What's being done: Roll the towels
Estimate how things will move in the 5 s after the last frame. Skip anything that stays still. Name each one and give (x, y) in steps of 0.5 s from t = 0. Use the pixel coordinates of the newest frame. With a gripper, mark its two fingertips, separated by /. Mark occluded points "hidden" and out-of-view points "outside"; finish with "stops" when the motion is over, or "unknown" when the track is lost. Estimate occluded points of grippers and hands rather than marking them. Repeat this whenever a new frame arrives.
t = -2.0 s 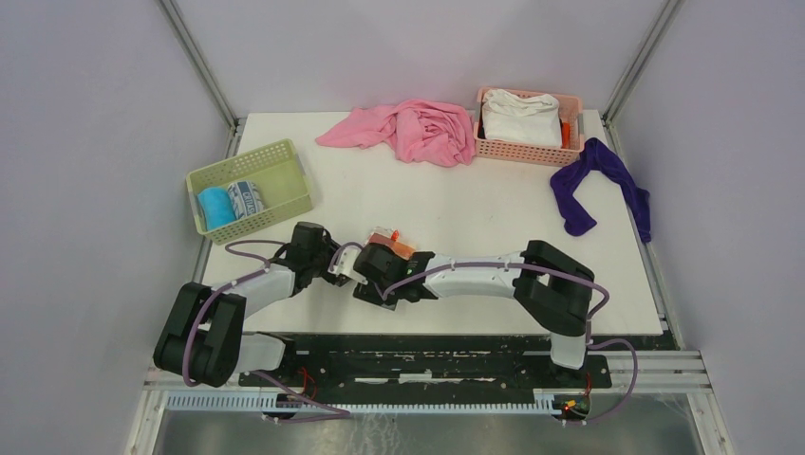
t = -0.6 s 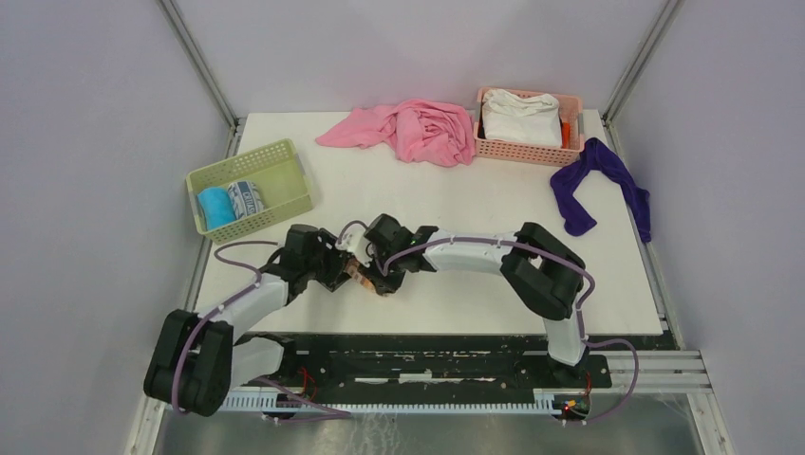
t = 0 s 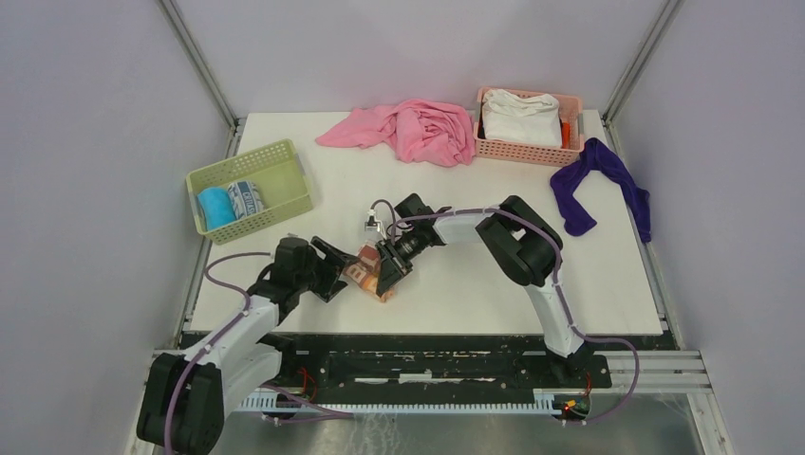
robot's right gripper: (378, 293)/(379, 293) (378, 289)/(379, 289) (388, 271)/(397, 259) (374, 294)/(381, 273) (378, 290)/(381, 276) (381, 278)/(381, 278) (381, 285)/(382, 285) (385, 282)/(388, 281) (388, 269)/(400, 251) (380, 291)/(387, 268) (385, 287)/(387, 281)

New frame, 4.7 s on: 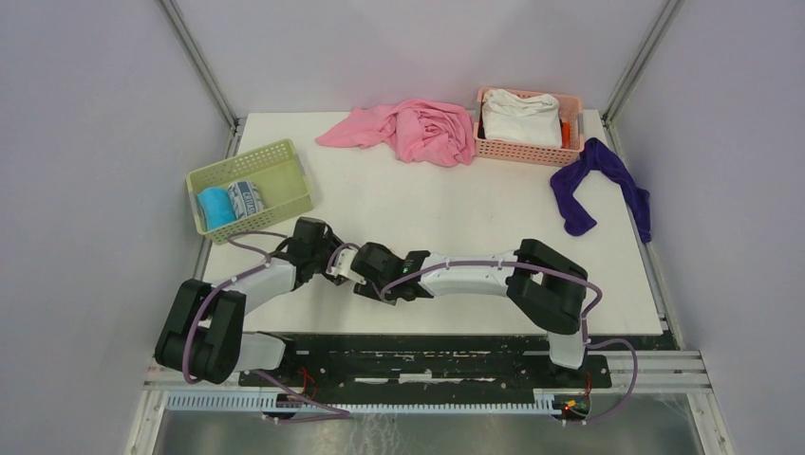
orange patterned towel: hidden hidden (373, 269) (375, 266) (375, 264) (349, 224) (322, 182) (279, 167) (267, 193) (266, 198) (266, 201)
robot's left gripper: (356, 272)/(364, 260) (346, 277)/(361, 254) (351, 283)/(363, 262) (366, 276)/(375, 258) (372, 269)/(380, 254) (372, 257)/(379, 248) (318, 184)/(326, 176) (273, 168)/(282, 161) (266, 202)/(276, 196) (264, 208)/(275, 203) (258, 215)/(274, 210)
robot's right gripper: (384, 291)/(389, 273) (382, 285)/(384, 280) (379, 282)/(381, 281) (382, 276)/(383, 277) (382, 272)/(383, 274) (386, 265)/(394, 267) (417, 258)/(434, 253) (426, 268)/(447, 260) stops

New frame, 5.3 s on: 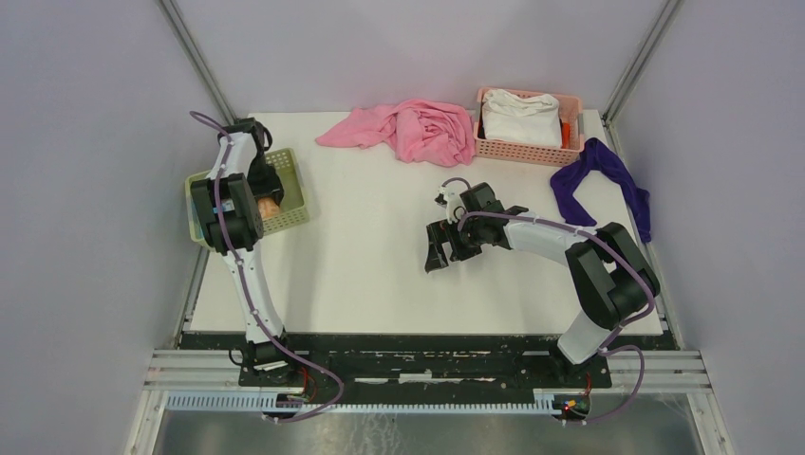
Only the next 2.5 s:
robot's left gripper: (256, 215)/(276, 209) (254, 213)/(277, 206) (241, 204)/(267, 193) (252, 179)/(290, 168) (238, 208)/(276, 194) (250, 207)/(286, 195)
robot's right gripper: (427, 268)/(449, 259) (429, 267)/(452, 258) (445, 248)/(473, 237) (513, 205)/(554, 201) (552, 210)/(597, 211) (555, 212)/(600, 213)

